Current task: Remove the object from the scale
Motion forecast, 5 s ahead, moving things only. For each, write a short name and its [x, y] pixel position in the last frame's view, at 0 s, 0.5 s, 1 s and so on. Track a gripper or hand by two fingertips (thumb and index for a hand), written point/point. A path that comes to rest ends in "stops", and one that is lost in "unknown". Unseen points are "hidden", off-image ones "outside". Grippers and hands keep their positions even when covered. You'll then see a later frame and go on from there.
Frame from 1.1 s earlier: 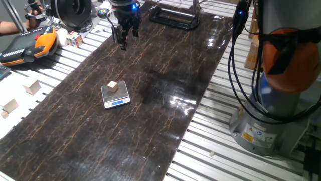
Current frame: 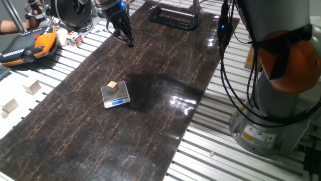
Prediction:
human hand: [35, 12]/[41, 8] [35, 12]/[41, 7] [35, 12]/[41, 7] outside outside outside outside [26, 4]/[30, 1] [24, 5]/[29, 1] [26, 7]/[31, 3] [27, 7]/[33, 3]
gripper: [132, 47]/[133, 45] [132, 46]/[132, 46] [132, 46]/[132, 46] [132, 46]/[132, 46] [132, 46]/[132, 46] [130, 46]/[130, 46] [112, 56]/[117, 50] [105, 69]/[113, 60] [105, 81]/[114, 71] [107, 88]/[116, 77] [108, 91]/[117, 80]

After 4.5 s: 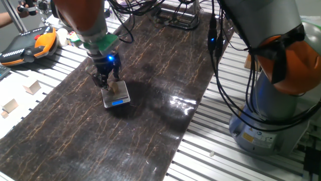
small wooden cube: [113, 87] [114, 87] [114, 87] [116, 83] [124, 73] [135, 68] [137, 70] [136, 74] [135, 76] stops
human hand: [26, 7]/[31, 3] [27, 7]/[33, 3] [28, 8]/[36, 3] [29, 7]/[37, 3] [32, 3]/[38, 1] [36, 3]/[42, 1] [39, 4]/[45, 1] [39, 5]/[45, 2] [39, 5]/[45, 2] [35, 3]/[42, 1] [31, 1]/[37, 0]
gripper: [107, 88]/[116, 77] [108, 91]/[117, 80] [110, 92]/[118, 82] [114, 87]/[117, 82] [122, 75]/[125, 70] [134, 71]/[136, 65] [135, 73]/[138, 68] [134, 78]/[137, 73] [134, 78]/[137, 72] [131, 75]/[135, 68] [128, 69]/[129, 69]

